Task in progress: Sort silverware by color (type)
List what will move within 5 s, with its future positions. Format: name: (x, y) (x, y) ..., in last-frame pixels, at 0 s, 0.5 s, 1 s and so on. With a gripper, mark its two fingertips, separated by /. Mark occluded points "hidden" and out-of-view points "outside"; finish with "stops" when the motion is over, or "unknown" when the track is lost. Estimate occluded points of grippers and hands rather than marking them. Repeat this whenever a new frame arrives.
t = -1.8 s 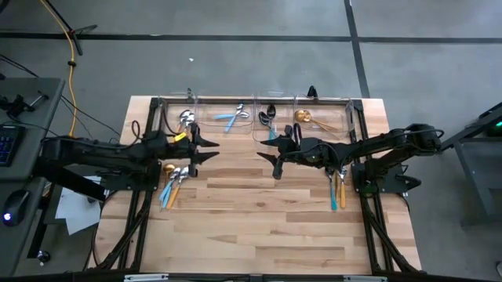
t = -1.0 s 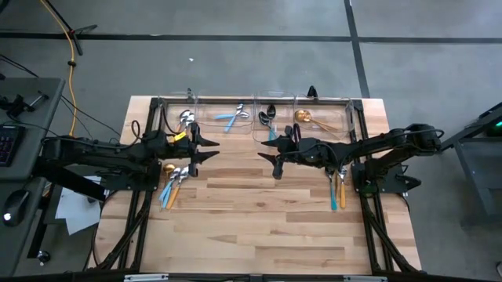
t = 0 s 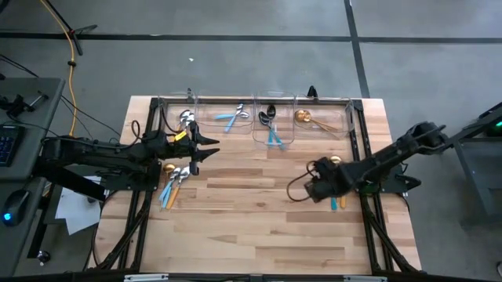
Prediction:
black spoon with teal handle: (332, 187) (334, 187) (334, 187) (333, 187) (333, 187) (333, 187) (333, 187) (332, 186) (325, 181) (292, 163) (273, 149)
robot's right gripper: (315, 178)/(322, 174) (331, 184)/(338, 181) (327, 180)/(335, 178) (328, 179)/(333, 178) (330, 177)/(335, 176) (329, 179)/(334, 177) (328, 181)/(333, 179) (328, 180)/(329, 180) (309, 182)/(310, 182) (278, 164)/(278, 164) (269, 144)/(269, 144)

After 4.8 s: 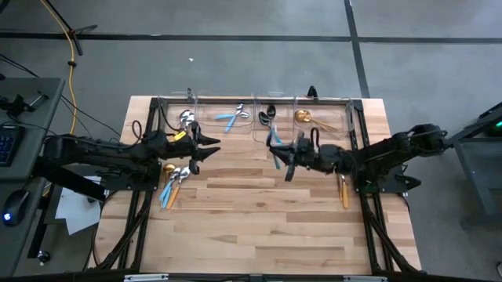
black spoon with teal handle: (273, 152) (272, 144) (271, 135) (273, 127) (278, 123) (277, 126) (274, 128) stops
robot's right gripper: (270, 148)/(270, 148) (270, 142)/(270, 142) (269, 142)/(269, 142) (270, 111)/(270, 111) (270, 115)/(270, 115) (273, 120)/(273, 120) (271, 120)/(274, 119) (273, 116)/(276, 113) (272, 134)/(274, 131) (270, 148)/(271, 144) (270, 145)/(271, 141)

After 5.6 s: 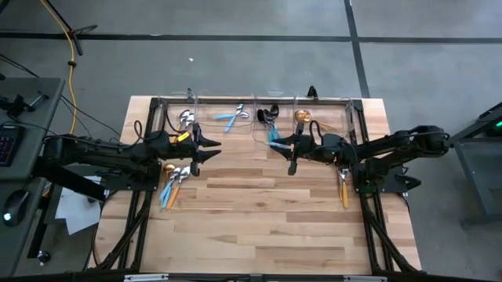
robot's right gripper: (270, 145)/(271, 141) (270, 145)/(271, 141) (270, 146)/(271, 142) (270, 147)/(271, 142) (272, 151)/(272, 148) (316, 166)/(320, 163) (332, 166)/(335, 165) (337, 165)/(339, 165) (326, 168)/(328, 168) (322, 170)/(323, 170) (286, 181)/(286, 181)

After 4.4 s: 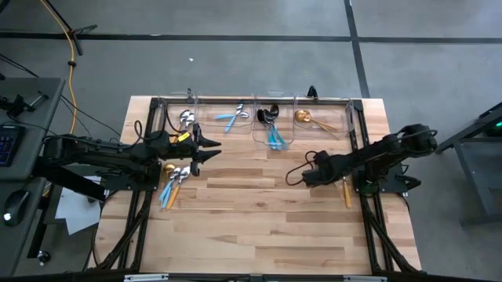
gold spoon: hidden hidden (271, 161) (261, 147) (261, 147) (261, 147) (260, 135) (278, 106) (306, 103) (320, 114) (321, 124)
robot's right gripper: (326, 170)/(327, 170) (294, 176)/(294, 176) (269, 160)/(269, 160) (260, 147)/(260, 147) (260, 147)/(260, 147) (260, 147)/(260, 147) (260, 147)/(260, 147) (273, 97)/(273, 97) (308, 97)/(308, 97) (319, 113)/(319, 113) (315, 121)/(315, 121)

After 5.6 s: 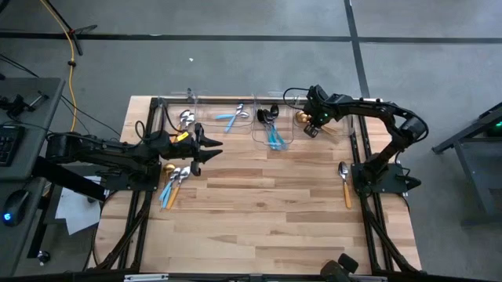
robot's left gripper: (223, 144)/(223, 150) (223, 144)/(223, 150) (223, 144)/(223, 151) (224, 145)/(223, 151) (224, 145)/(223, 151) (224, 145)/(223, 151) (224, 145)/(223, 151) (224, 145)/(223, 151) (224, 145)/(224, 151) (225, 149)/(225, 155) (200, 186)/(203, 190)
robot's right gripper: (312, 124)/(312, 124) (312, 125)/(313, 124) (313, 121)/(317, 115) (310, 115)/(315, 109) (289, 139)/(290, 131) (288, 144)/(288, 135) (288, 143)/(288, 134) (287, 147)/(287, 138) stops

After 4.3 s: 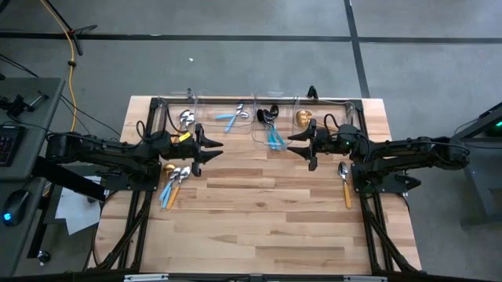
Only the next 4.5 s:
silver spoon with wooden handle: (177, 188) (177, 188) (177, 188) (177, 188) (179, 188) (181, 188) hidden (229, 154) (228, 149) (227, 150)
robot's left gripper: (224, 145)/(224, 151) (214, 173)/(216, 177) (191, 184)/(195, 187) (177, 178)/(182, 181) (181, 182)/(185, 185) (187, 182)/(189, 184) (220, 178)/(220, 178) (236, 149)/(236, 149) (231, 148)/(231, 148) (231, 150)/(231, 150)
robot's right gripper: (287, 147)/(287, 138) (287, 147)/(287, 138) (287, 147)/(287, 139) (287, 148)/(287, 139) (287, 148)/(287, 140) (287, 148)/(287, 140) (287, 148)/(287, 139) (287, 145)/(287, 137) (275, 150)/(274, 141) (266, 151)/(266, 142)

